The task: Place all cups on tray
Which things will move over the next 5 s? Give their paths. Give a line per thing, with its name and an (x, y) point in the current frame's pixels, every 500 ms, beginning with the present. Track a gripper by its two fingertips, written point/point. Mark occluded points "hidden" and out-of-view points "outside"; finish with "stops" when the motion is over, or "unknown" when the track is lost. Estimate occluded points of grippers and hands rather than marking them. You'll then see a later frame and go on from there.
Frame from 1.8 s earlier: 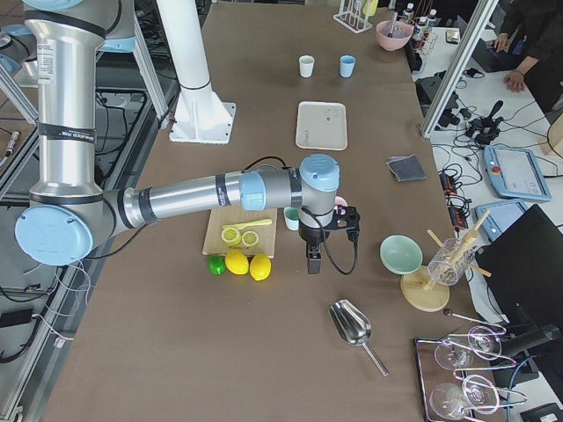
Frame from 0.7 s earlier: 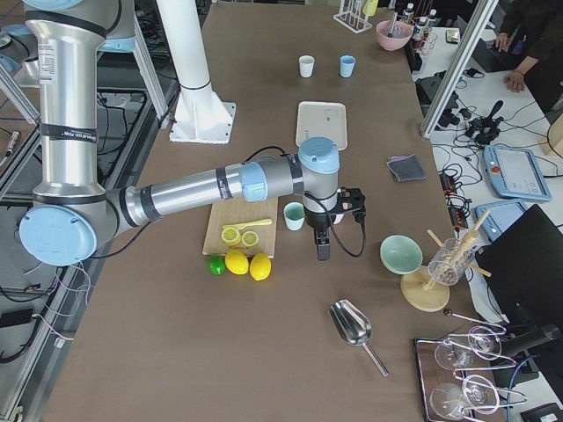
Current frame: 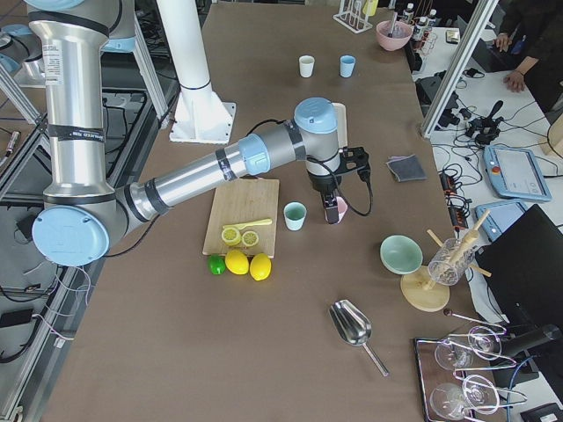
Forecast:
white cup: (306, 66) (306, 66) (306, 66) (306, 66) (306, 66) (306, 66) (308, 74) (310, 85) (312, 94) (310, 99) (308, 103)
robot's left gripper: outside (329, 4)/(325, 8) (318, 30)/(316, 36) (313, 45)/(310, 53) (311, 52)/(307, 59) (308, 59)/(306, 62) (310, 62)/(310, 63) (316, 78)/(316, 78) (313, 91)/(313, 91) (309, 96)/(309, 96) (319, 82)/(317, 89)
robot's right gripper: (327, 196)/(333, 221) (328, 184)/(329, 208) (326, 174)/(325, 195) (326, 173)/(325, 193) (325, 173)/(325, 194) (325, 174)/(324, 195) (325, 175)/(324, 195) (325, 175)/(324, 196) (326, 177)/(325, 197) (326, 177)/(325, 198) (328, 180)/(329, 200)

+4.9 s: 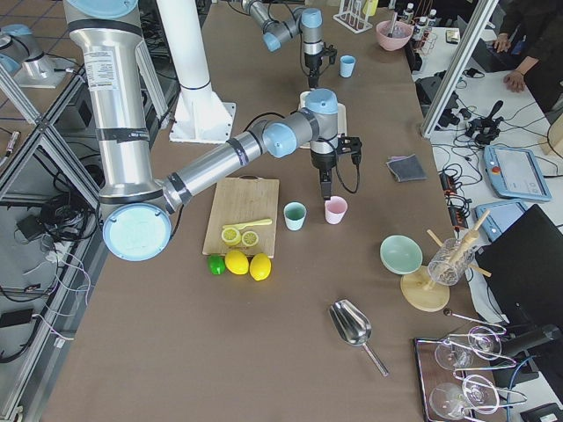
pink cup: (335, 210) (335, 210) (335, 210) (337, 206) (342, 190) (347, 174) (342, 155) (335, 135) stops
robot's left gripper: (315, 87)/(313, 93) (330, 52)/(325, 59) (328, 35)/(323, 43) (328, 35)/(323, 42) (328, 35)/(323, 43) (328, 35)/(323, 43) (328, 35)/(323, 43) (328, 36)/(323, 43) (328, 37)/(323, 44) (338, 41)/(333, 49) (349, 41)/(345, 50)
robot's right gripper: (327, 179)/(327, 199) (340, 191)/(343, 211) (342, 200)/(345, 221) (334, 208)/(337, 225) (336, 214)/(336, 216) (348, 183)/(348, 184) (341, 143)/(341, 144) (331, 133)/(331, 134) (338, 126)/(334, 134) (349, 117)/(344, 134) (341, 137)/(340, 157)

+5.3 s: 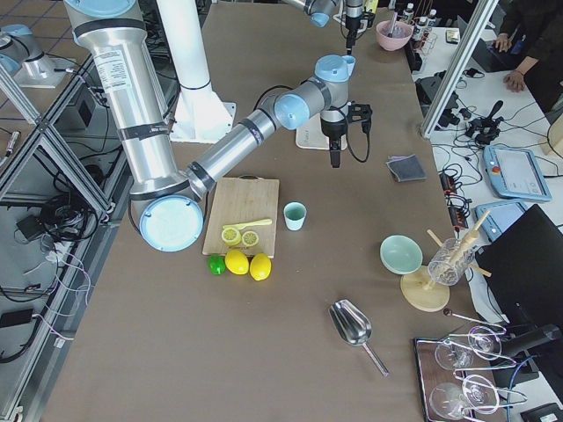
blue cup: (347, 66) (347, 66) (348, 68) (350, 73) (346, 85) (338, 100) (334, 105) stops
robot's left gripper: (351, 45)/(348, 54) (348, 57)/(345, 65) (347, 63)/(345, 67) (352, 66)/(352, 66) (347, 78)/(347, 78) (335, 98)/(335, 98) (334, 97)/(334, 100) (339, 56)/(335, 65) (338, 37)/(333, 46) stops
robot's right gripper: (336, 146)/(336, 166) (332, 151)/(333, 172) (333, 152)/(333, 173) (332, 153)/(332, 174) (331, 155)/(331, 177) (323, 169)/(323, 191) (318, 177)/(318, 199) (305, 187)/(303, 210) (300, 201)/(298, 222) (299, 213)/(298, 231) (295, 222)/(295, 226)

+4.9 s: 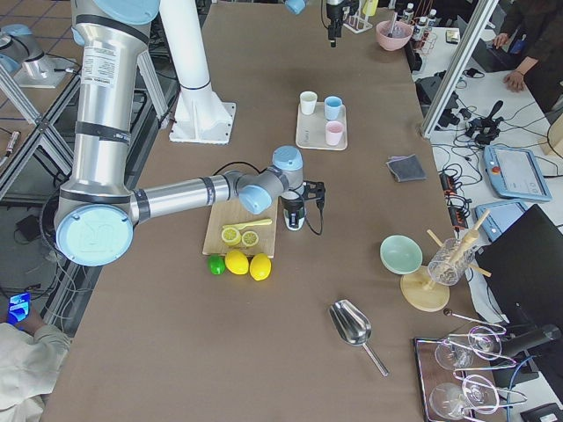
green cup: (295, 215) (307, 187) (317, 161) (315, 147) (312, 134) (311, 129) stops
robot's left gripper: (338, 37)/(332, 47) (338, 38)/(332, 47) (337, 39)/(332, 48) (337, 39)/(332, 48) (337, 39)/(332, 48) (337, 39)/(332, 48) (340, 25)/(334, 34) outside/(325, 6) outside/(305, 2) outside outside
robot's right gripper: (296, 219)/(295, 228) (300, 208)/(300, 208) (316, 161)/(316, 162) (311, 134)/(311, 134) (311, 127)/(310, 129) (315, 120)/(311, 131) (331, 130)/(328, 147) (329, 182)/(332, 204) (294, 242)/(298, 270) (285, 260)/(286, 290) (285, 258)/(285, 288)

